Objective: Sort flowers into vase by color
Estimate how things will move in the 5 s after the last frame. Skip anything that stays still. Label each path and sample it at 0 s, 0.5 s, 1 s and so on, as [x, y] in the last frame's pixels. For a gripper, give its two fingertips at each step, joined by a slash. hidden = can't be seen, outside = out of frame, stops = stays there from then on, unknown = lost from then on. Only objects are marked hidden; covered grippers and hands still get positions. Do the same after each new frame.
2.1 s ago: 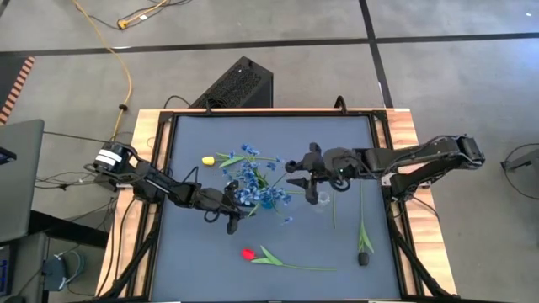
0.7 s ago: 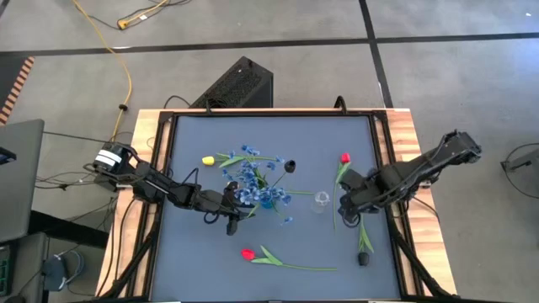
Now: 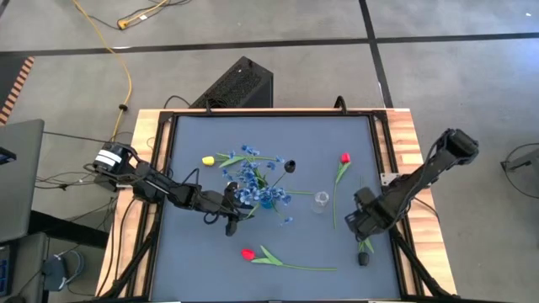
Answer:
black tulip: [363, 234] [365, 233] [363, 228] [353, 218] [344, 203] [337, 177] [332, 170] [328, 175] [312, 193] [303, 203] [293, 207]
red tulip: [339, 180] [339, 180] [337, 179] [331, 176] stops
robot's left gripper: [253, 209]/[253, 216] [253, 209]/[253, 216] [253, 207]/[254, 215] [253, 207]/[254, 215] [253, 208]/[254, 215] [253, 208]/[254, 215] [253, 209]/[253, 216] [250, 223]/[250, 230] [256, 252]/[253, 259] [272, 243]/[270, 252] [275, 241]/[274, 250]
robot's right gripper: [361, 217]/[371, 213] [357, 222]/[364, 219] [352, 215]/[352, 214] [334, 197]/[335, 197] [327, 188]/[328, 188] [325, 171]/[325, 170] [325, 171]/[324, 171] [319, 183]/[319, 183] [303, 207]/[302, 207] [295, 220]/[295, 220] [284, 225]/[284, 225]

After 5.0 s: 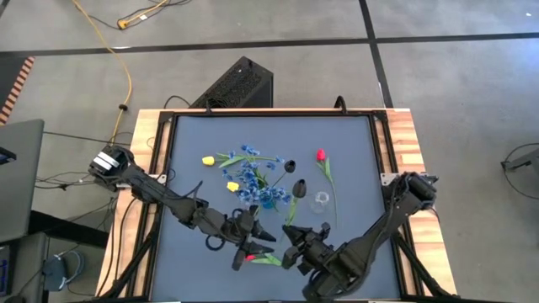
black tulip: [293, 207] [291, 202] [289, 199] [285, 200] [265, 206] [233, 214] [219, 206] [202, 180] [236, 195] [243, 190] [248, 189]
robot's left gripper: [275, 241]/[274, 250] [278, 231]/[277, 240] [280, 224]/[279, 233] [279, 229]/[279, 232] [278, 234]/[278, 234] [255, 227]/[255, 227] [229, 208]/[229, 208] [225, 194]/[225, 194] [252, 199]/[252, 199] [260, 194]/[260, 194] [263, 191]/[263, 191]
robot's right gripper: [284, 225]/[284, 225] [282, 219]/[281, 219] [280, 215]/[279, 215] [278, 215]/[277, 216] [277, 220]/[272, 222] [283, 233]/[275, 233] [295, 241]/[290, 231] [316, 227]/[318, 213] [313, 221]/[317, 206] stops

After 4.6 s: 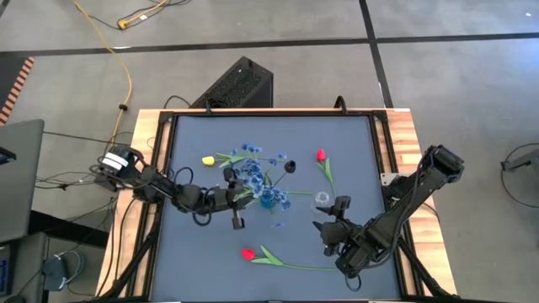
black tulip: [244, 189] [249, 189] [253, 189] [254, 186] [255, 183] stops
black tulip: [281, 177] [281, 179] [280, 181] [280, 182] [280, 183] [281, 183] [279, 193] stops
robot's left gripper: [261, 193]/[261, 193] [263, 191]/[263, 191] [265, 189]/[265, 189] [266, 191]/[266, 191] [267, 192]/[267, 193] [267, 189]/[267, 199] [254, 187]/[254, 198] [230, 195]/[230, 204] [230, 204]/[231, 215] [230, 207]/[229, 219] [230, 208]/[228, 220]
robot's right gripper: [313, 221]/[317, 207] [313, 221]/[317, 207] [312, 220]/[316, 206] [312, 218]/[315, 204] [310, 219]/[314, 204] [311, 225]/[313, 210] [310, 236]/[311, 220] [294, 257]/[295, 240] [285, 277]/[284, 261] [283, 274]/[286, 262] [287, 271]/[289, 262]

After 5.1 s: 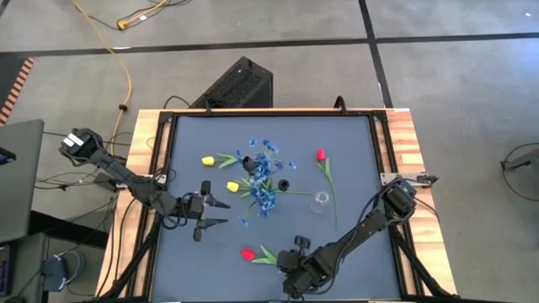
red tulip: [280, 261] [286, 251] [290, 236] [305, 202] [314, 184] [315, 190] [321, 177] [324, 171] stops
robot's left gripper: [230, 209]/[228, 220] [230, 209]/[228, 221] [230, 211]/[228, 222] [230, 209]/[228, 220] [230, 208]/[228, 220] [230, 210]/[228, 222] [230, 212]/[227, 223] [230, 212]/[227, 223] [229, 200]/[229, 211] [233, 163]/[236, 172] [241, 156]/[242, 165]
robot's right gripper: [288, 268]/[289, 263] [290, 264]/[290, 264] [291, 243]/[291, 243] [313, 201]/[313, 201] [314, 187]/[314, 187] [313, 195]/[313, 192] [322, 182]/[326, 176] [332, 190]/[337, 179] [318, 228]/[319, 214] [306, 250]/[306, 236] [307, 250]/[307, 236]

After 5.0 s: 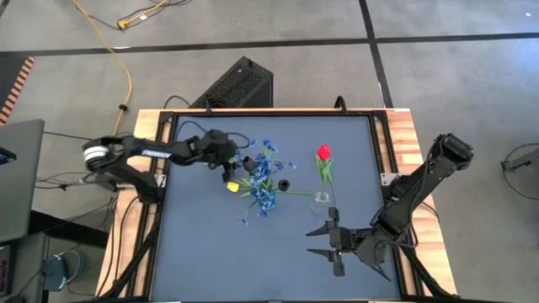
yellow tulip: [236, 159] [236, 159] [226, 157] [211, 139] [223, 182] [236, 226] [246, 240] [247, 241] [247, 240] [251, 253] [272, 261]
robot's left gripper: [241, 156]/[242, 165] [243, 153]/[245, 161] [235, 153]/[235, 153] [220, 132]/[220, 132] [215, 172]/[215, 172] [240, 230]/[240, 230] [255, 235]/[255, 235] [256, 237]/[256, 237] [256, 237]/[256, 237] [257, 235]/[256, 239] [242, 234]/[237, 246]
robot's right gripper: [307, 250]/[307, 236] [309, 250]/[308, 236] [310, 249]/[309, 235] [302, 239]/[303, 225] [301, 252]/[298, 237] [302, 261]/[300, 251] [270, 236]/[269, 235] [259, 232]/[257, 232] [258, 224]/[256, 224] [259, 237]/[259, 237] [283, 256]/[282, 255]

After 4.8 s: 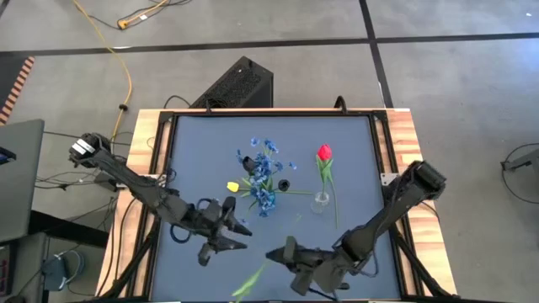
yellow tulip: [257, 274] [294, 240] [332, 206] [313, 199] [310, 197] [313, 193] [303, 198] [305, 201] [306, 201] [306, 200] [309, 197]
robot's left gripper: [252, 235]/[247, 246] [234, 226]/[230, 239] [239, 223]/[236, 236] [242, 217]/[239, 229] stops
robot's right gripper: [267, 256]/[267, 255] [302, 245]/[302, 244] [324, 205]/[324, 204] [312, 200]/[312, 199] [313, 199]/[313, 198] [316, 197]/[317, 194] [315, 196]/[317, 185] [325, 204]/[325, 188] [301, 233]/[301, 218] [290, 212]/[290, 212] [307, 195]/[307, 195]

